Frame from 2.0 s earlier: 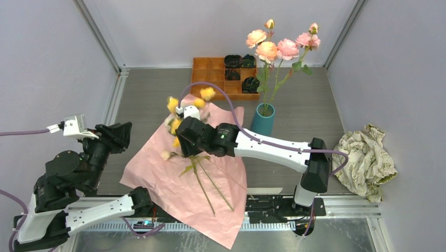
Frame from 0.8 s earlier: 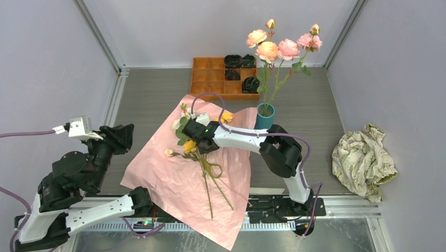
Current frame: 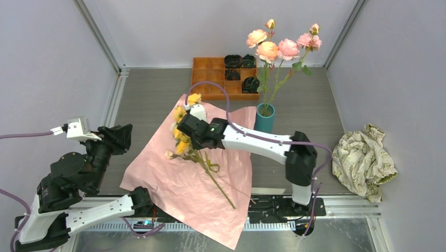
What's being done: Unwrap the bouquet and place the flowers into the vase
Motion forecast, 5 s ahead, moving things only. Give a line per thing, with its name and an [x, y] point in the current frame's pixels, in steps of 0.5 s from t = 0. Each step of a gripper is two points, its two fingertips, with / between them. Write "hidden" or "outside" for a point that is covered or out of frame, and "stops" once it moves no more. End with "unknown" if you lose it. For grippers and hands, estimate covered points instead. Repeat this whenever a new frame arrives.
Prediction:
yellow rose bunch: [188, 130] [186, 94] [240, 41] [253, 46] [265, 51] [266, 57] [262, 63] [259, 69] stops
robot's left gripper: [122, 125]/[131, 123] [123, 124]/[131, 123] [129, 122]/[138, 121] [141, 118]/[150, 118] [147, 116]/[156, 116] [156, 118]/[168, 117] [162, 129]/[179, 129] [181, 130]/[196, 127] [180, 139]/[191, 132] [185, 145]/[195, 138] [184, 144]/[190, 139]
robot's right gripper: [198, 143]/[198, 143] [202, 113]/[202, 113] [241, 67]/[241, 66] [269, 46]/[269, 46] [263, 68]/[264, 68] [261, 85]/[274, 85] [272, 93]/[288, 94] [275, 113]/[285, 110] [278, 127]/[287, 125] [279, 132]/[288, 131] [279, 133]/[288, 132]

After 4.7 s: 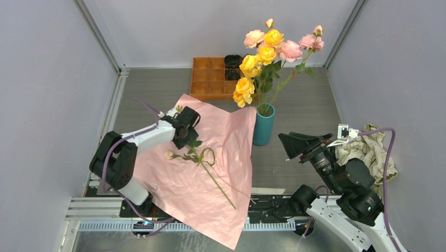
white rose spray: [192, 144] [198, 144] [195, 125] [178, 100] [193, 73] [217, 45] [273, 37] [297, 41] [283, 55] [272, 74] [265, 93]
robot's left gripper: [183, 144]/[192, 138] [189, 140]/[189, 140] [187, 120]/[187, 120] [173, 96]/[173, 96] [175, 84]/[175, 84] [205, 46]/[206, 46] [280, 33]/[281, 33] [288, 41]/[288, 41] [274, 69]/[274, 69] [256, 80]/[273, 88] [247, 92]/[265, 101]
robot's right gripper: [278, 133]/[288, 131] [280, 134]/[289, 133] [280, 133]/[289, 133] [283, 134]/[290, 134] [285, 137]/[293, 137] [291, 139]/[298, 138] [302, 144]/[309, 142] [301, 145]/[310, 144] [299, 145]/[308, 144] [294, 146]/[304, 145] [291, 146]/[301, 145]

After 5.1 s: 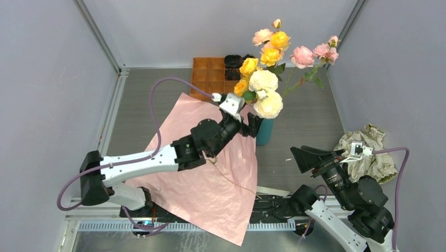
white rose spray: [264, 96] [256, 93] [255, 92] [254, 92] [260, 95] [258, 95] stops
single pale peach rose: [201, 161] [201, 161] [201, 161] [201, 161] [201, 161] [201, 161] [200, 162] [199, 164] [201, 168] [213, 149] [236, 116]
robot's left gripper: [247, 103]/[264, 113] [208, 134]/[223, 139] [150, 134]/[161, 132] [151, 137]/[162, 136] [139, 132]/[150, 130] [130, 132]/[140, 130] [131, 132]/[142, 130] [133, 133]/[143, 131] [133, 133]/[144, 131] [136, 133]/[147, 132] [138, 133]/[148, 131]
robot's right gripper: [291, 146]/[300, 145] [286, 137]/[296, 135] [228, 128]/[236, 124] [192, 184]/[204, 173] [192, 176]/[203, 165] [198, 162]/[208, 152] [196, 164]/[203, 157] [195, 161]/[196, 160] [200, 159]/[200, 159] [200, 153]/[200, 153] [242, 124]/[242, 124]

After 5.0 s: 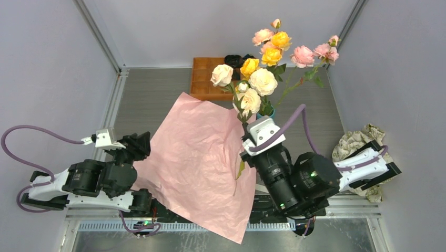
single pale peach rose: [238, 115] [299, 85] [319, 64] [286, 57] [295, 54] [280, 51] [301, 54] [329, 59] [298, 69] [292, 84] [272, 96]
robot's left gripper: [138, 133]/[148, 131] [140, 132]/[150, 131] [145, 132]/[156, 130] [143, 131]/[154, 130] [142, 131]/[153, 129] [142, 131]/[152, 130] [142, 133]/[153, 131] [144, 133]/[155, 131] stops
robot's right gripper: [244, 122]/[244, 122] [312, 79]/[312, 79] [318, 56]/[318, 56] [295, 37]/[295, 37] [303, 35]/[303, 35] [289, 39]/[289, 39] [294, 47]/[294, 47] [324, 58]/[324, 58] [295, 83]/[295, 83] [291, 102]/[291, 102] [290, 107]/[290, 107]

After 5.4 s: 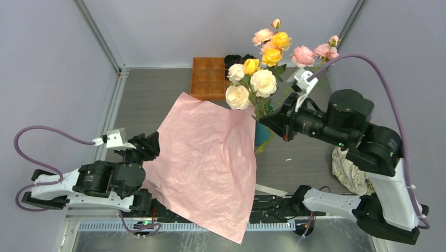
single pale peach rose: [253, 107] [220, 141] [228, 137] [264, 106] [300, 76] [301, 55] [278, 52] [278, 49] [276, 51] [274, 52] [279, 50]
robot's right gripper: [258, 118]/[258, 118] [217, 150]/[217, 150] [243, 126]/[243, 126] [296, 96]/[296, 96] [301, 82]/[301, 82] [304, 52]/[304, 52] [286, 46]/[286, 46] [287, 42]/[287, 42] [290, 39]/[290, 39] [283, 52]/[283, 52] [289, 44]/[289, 44]

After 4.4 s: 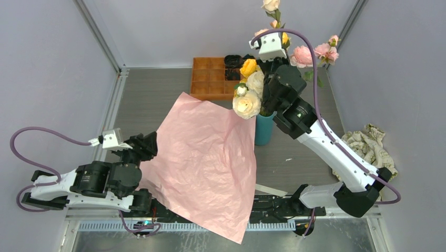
white rose spray: [254, 95] [255, 96] [256, 96] [250, 93] [249, 93] [249, 90] [249, 87] [248, 84] [250, 89] [253, 91] [254, 92]
single pale peach rose: [273, 52] [279, 50] [282, 49] [271, 61] [270, 73] [270, 83] [270, 92] [274, 92] stops
robot's right gripper: [283, 51]/[283, 51] [288, 45]/[288, 45] [285, 43]/[285, 43] [277, 66]/[277, 66] [275, 82]/[275, 82] [271, 96]/[271, 96] [271, 101]/[271, 101] [266, 105]/[275, 105] [267, 104]/[288, 104] [297, 98]/[323, 102] [372, 108]/[393, 130]

